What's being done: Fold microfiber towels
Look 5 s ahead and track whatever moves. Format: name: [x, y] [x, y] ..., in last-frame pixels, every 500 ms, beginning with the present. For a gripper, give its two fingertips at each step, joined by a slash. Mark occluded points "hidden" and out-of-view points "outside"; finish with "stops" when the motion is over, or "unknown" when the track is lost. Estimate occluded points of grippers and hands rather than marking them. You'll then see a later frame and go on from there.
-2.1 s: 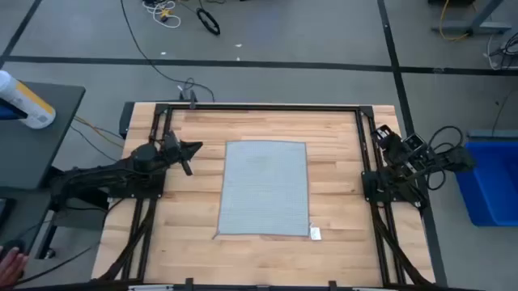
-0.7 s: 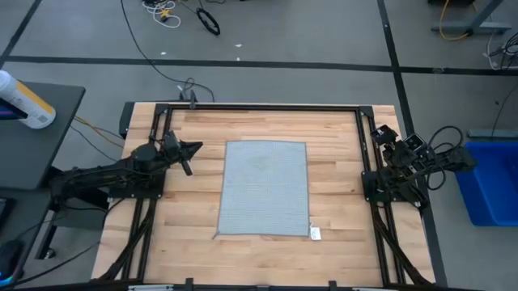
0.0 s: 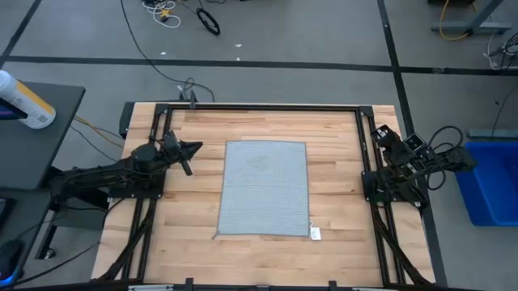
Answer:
robot's left gripper: [203, 143]/[203, 144] [203, 143]/[203, 144] [203, 143]/[203, 144] [202, 142]/[202, 142] [202, 141]/[202, 141] [204, 148]/[204, 148] [205, 150]/[204, 150] [205, 150]/[205, 151] [208, 163]/[208, 164] [225, 157]/[226, 160] [234, 139]/[237, 144]
robot's right gripper: [395, 139]/[389, 132] [393, 137]/[391, 134] [355, 140]/[355, 139] [311, 169]/[313, 164] [306, 178]/[304, 173] [307, 176]/[303, 171] [311, 172]/[307, 168] [316, 165]/[313, 162] [300, 165]/[300, 164] [286, 147]/[289, 142] [289, 146]/[291, 141]

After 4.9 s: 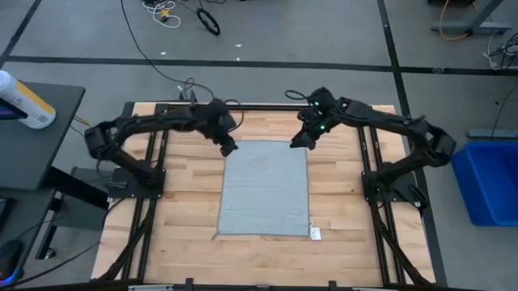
robot's left gripper: [234, 143]/[237, 148] [233, 135]/[236, 139] [232, 147]/[235, 151] [229, 142]/[233, 145] [224, 135]/[228, 138] [226, 143]/[230, 145] stops
robot's right gripper: [290, 146]/[292, 140] [286, 156]/[290, 150] [284, 147]/[288, 140] [303, 139]/[307, 134] [305, 138]/[309, 134] [305, 139]/[310, 134] [303, 141]/[308, 137] [305, 145]/[311, 141] [304, 147]/[310, 145] [299, 148]/[304, 146] [301, 147]/[303, 146]

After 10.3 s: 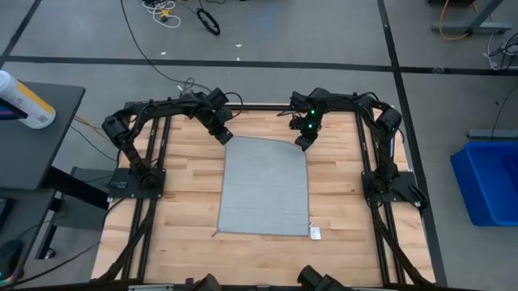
light blue microfiber towel: [264, 187] [264, 191] [264, 195] [264, 200] [264, 203] [264, 205] stops
robot's left gripper: [228, 140]/[228, 140] [228, 145]/[228, 145] [230, 159]/[230, 159] [226, 170]/[226, 170] [223, 180]/[223, 180] [224, 192]/[224, 192] [224, 203]/[224, 204] [226, 204]/[226, 204] [222, 211]/[222, 211] [222, 212]/[222, 212] [220, 217]/[220, 217]
robot's right gripper: [304, 151]/[304, 151] [305, 153]/[305, 153] [304, 163]/[304, 163] [304, 174]/[304, 174] [306, 181]/[306, 181] [307, 194]/[307, 194] [305, 203]/[305, 203] [308, 208]/[308, 208] [308, 211]/[308, 211] [308, 220]/[308, 220] [307, 220]/[307, 220]

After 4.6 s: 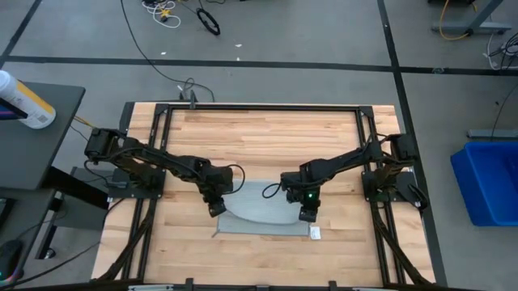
robot's left gripper: [222, 212]/[222, 212] [222, 217]/[222, 217] [225, 217]/[225, 218] [222, 222]/[222, 223] [222, 221]/[223, 226] [225, 213]/[227, 220] [231, 195]/[234, 200] [230, 187]/[233, 192] [227, 184]/[230, 189] [224, 187]/[227, 192] [225, 187]/[228, 192]
robot's right gripper: [309, 221]/[309, 221] [307, 220]/[307, 220] [306, 221]/[307, 221] [307, 222]/[307, 222] [307, 227]/[308, 220] [305, 223]/[307, 216] [299, 209]/[302, 201] [302, 196]/[305, 188] [298, 182]/[301, 175] [301, 190]/[303, 182] [301, 188]/[303, 180]

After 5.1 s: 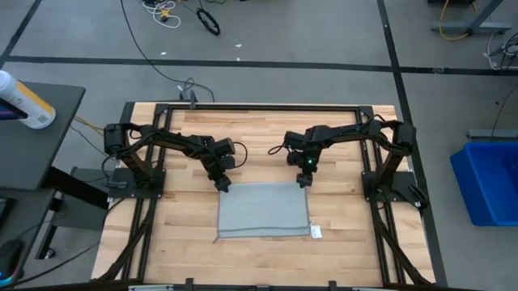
robot's left gripper: [225, 187]/[228, 192] [228, 177]/[231, 182] [226, 191]/[228, 197] [220, 201]/[222, 209] [219, 218]/[220, 226] [220, 218]/[221, 227] [221, 221]/[222, 230] [221, 221]/[222, 230] [221, 219]/[222, 228] [221, 219]/[222, 228] [221, 224]/[220, 233]
robot's right gripper: [301, 187]/[303, 180] [302, 187]/[305, 179] [302, 201]/[303, 192] [305, 219]/[306, 208] [305, 223]/[307, 212] [305, 232]/[307, 221] [306, 234]/[308, 222] [305, 232]/[308, 221] [308, 232]/[309, 223] [310, 229]/[310, 229] [310, 229]/[310, 229]

